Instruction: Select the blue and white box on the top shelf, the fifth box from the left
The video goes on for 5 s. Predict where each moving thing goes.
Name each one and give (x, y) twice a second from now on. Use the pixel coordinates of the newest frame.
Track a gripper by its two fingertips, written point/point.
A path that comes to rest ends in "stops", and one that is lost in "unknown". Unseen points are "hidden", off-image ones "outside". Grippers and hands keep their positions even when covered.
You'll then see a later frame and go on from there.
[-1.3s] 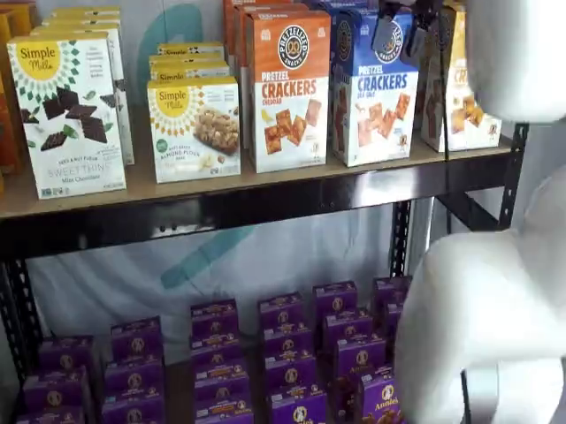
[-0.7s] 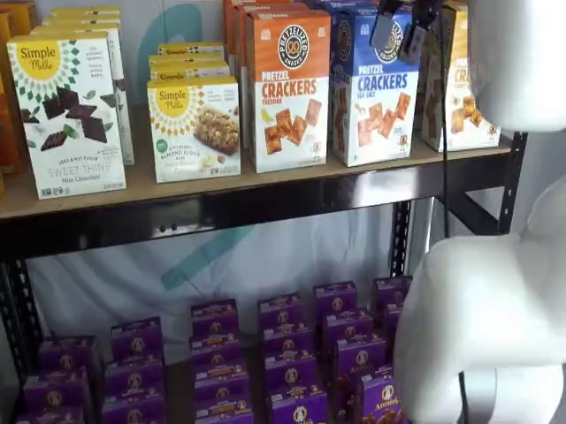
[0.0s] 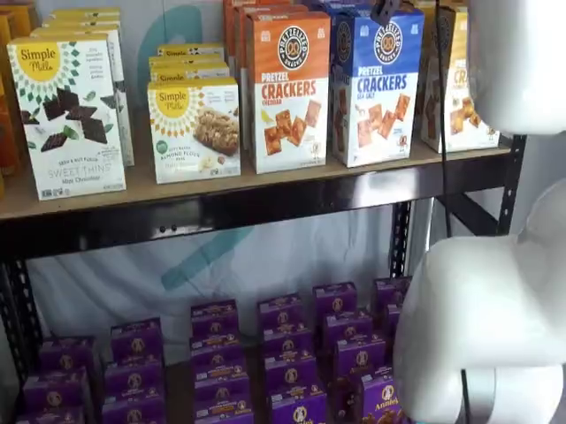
robot gripper: (361, 2)/(379, 21) (361, 8)/(381, 26) (360, 14)/(383, 30) (360, 19)/(385, 34) (363, 24)/(385, 39) (366, 30)/(387, 44) (371, 35)/(391, 49) (375, 41)/(394, 54) stops

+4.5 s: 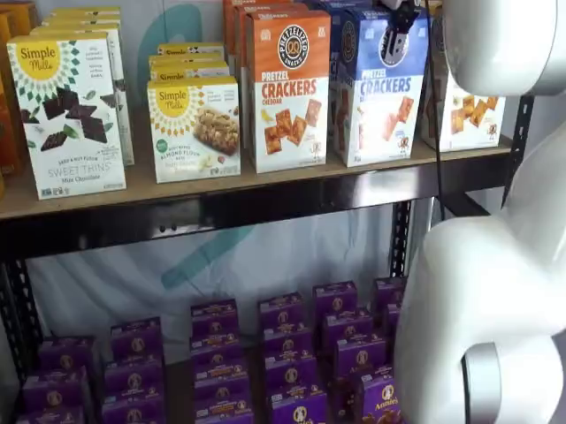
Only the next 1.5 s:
blue and white pretzel crackers box: (379, 87) (382, 84) (388, 85) (401, 94)
robot gripper: (377, 42)/(395, 56) (379, 40)/(397, 52) (386, 38)/(405, 51) (399, 43)/(419, 57)

